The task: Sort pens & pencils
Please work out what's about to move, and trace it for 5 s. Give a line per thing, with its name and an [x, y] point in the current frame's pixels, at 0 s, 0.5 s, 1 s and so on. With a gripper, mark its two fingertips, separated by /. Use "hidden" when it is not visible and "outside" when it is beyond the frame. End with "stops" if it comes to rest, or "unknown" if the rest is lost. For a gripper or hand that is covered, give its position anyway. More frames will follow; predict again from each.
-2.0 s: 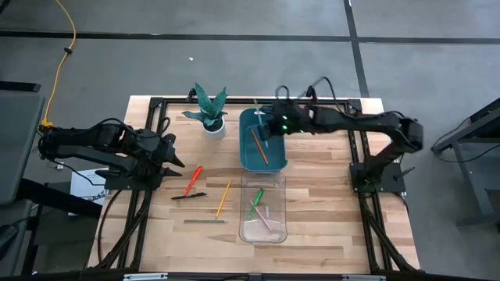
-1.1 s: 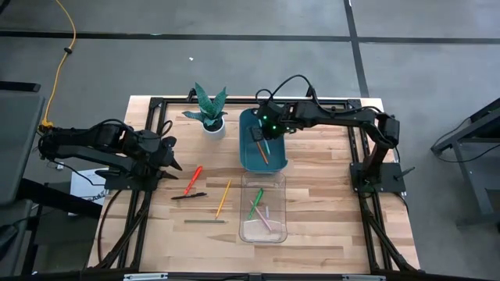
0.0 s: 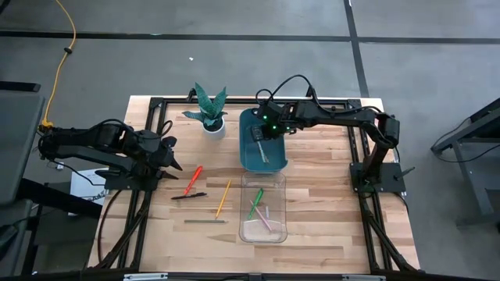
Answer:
light blue pencil: [260, 146] [248, 147] stops
robot's left gripper: [181, 171]/[178, 179] [181, 169]/[178, 177] [162, 155]/[159, 164] [160, 168]/[157, 175] [178, 175]/[179, 181] [183, 173]/[186, 178] [188, 175]/[192, 180] [188, 175]/[192, 179] stops
robot's right gripper: [262, 136]/[264, 135] [251, 130]/[253, 130] [229, 134]/[231, 132] [233, 165]/[235, 162] [269, 176]/[271, 173] [289, 175]/[290, 172] [299, 180]/[300, 176] [301, 180]/[303, 176] [304, 177]/[306, 173] stops

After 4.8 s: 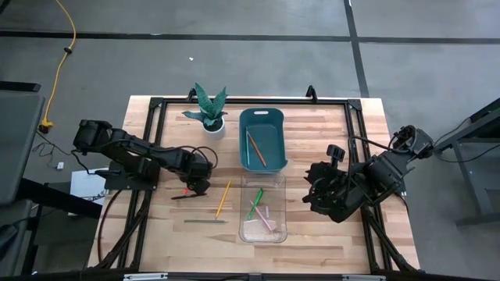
robot's left gripper: [190, 178]/[195, 182] [190, 179]/[194, 183] [196, 183]/[196, 183] [202, 181]/[202, 181] [201, 180]/[201, 181] [201, 178]/[201, 184] [195, 181]/[195, 186] stops

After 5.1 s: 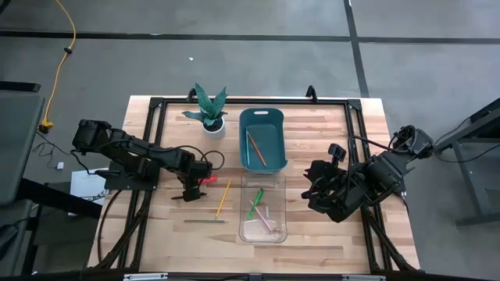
red pen: [200, 182] [200, 182] [203, 180] [205, 178] [214, 176] [230, 185] [247, 194] [257, 199] [260, 199] [261, 200] [260, 203]
robot's left gripper: [193, 185]/[193, 185] [193, 185]/[193, 186] [195, 186]/[195, 187] [196, 182]/[196, 183] [208, 177]/[208, 178] [224, 188]/[224, 189] [242, 199]/[242, 200] [248, 205]/[249, 206] [251, 203]/[252, 204] [256, 207]/[257, 208] [253, 210]/[253, 211]
robot's right gripper: [304, 174]/[305, 171] [304, 174]/[305, 171] [304, 174]/[305, 171] [304, 174]/[305, 171] [304, 173]/[305, 171] [303, 172]/[304, 170] [308, 169]/[309, 166] [314, 166]/[315, 163] [317, 162]/[318, 160] stops

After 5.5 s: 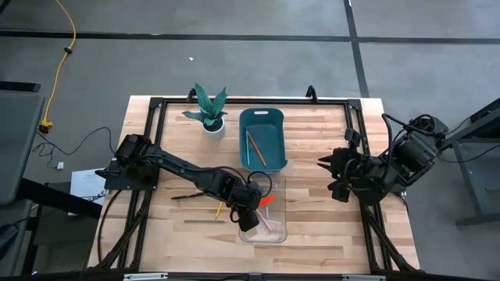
red pen: [259, 205] [263, 217] stops
robot's left gripper: [251, 210]/[251, 211] [250, 208]/[252, 213] [234, 198]/[235, 202] [204, 184]/[204, 189] [189, 187]/[189, 192] [181, 192]/[181, 196] [181, 196]/[181, 200] [177, 195]/[177, 199] stops

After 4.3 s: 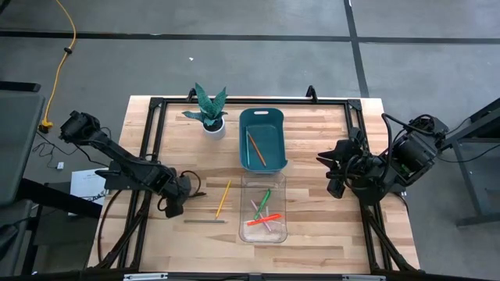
black pen: [189, 196] [189, 194] [189, 194] [193, 196] [204, 199] [223, 199] [246, 197] [261, 199] [265, 204] stops
robot's left gripper: [178, 197]/[178, 201] [176, 197]/[177, 200] [177, 198]/[177, 198] [183, 201]/[183, 201] [193, 203]/[194, 205] [213, 203]/[213, 204] [234, 195]/[234, 197] [247, 204]/[247, 205] [254, 211]/[254, 213] stops

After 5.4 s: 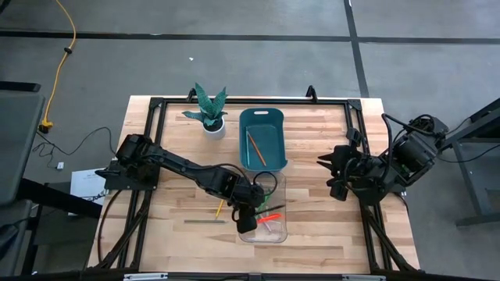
robot's left gripper: [254, 211]/[254, 215] [243, 210]/[243, 217] [224, 198]/[223, 205] [203, 202]/[202, 208] [190, 217]/[189, 222] [193, 218]/[193, 222] [197, 219]/[197, 223] stops

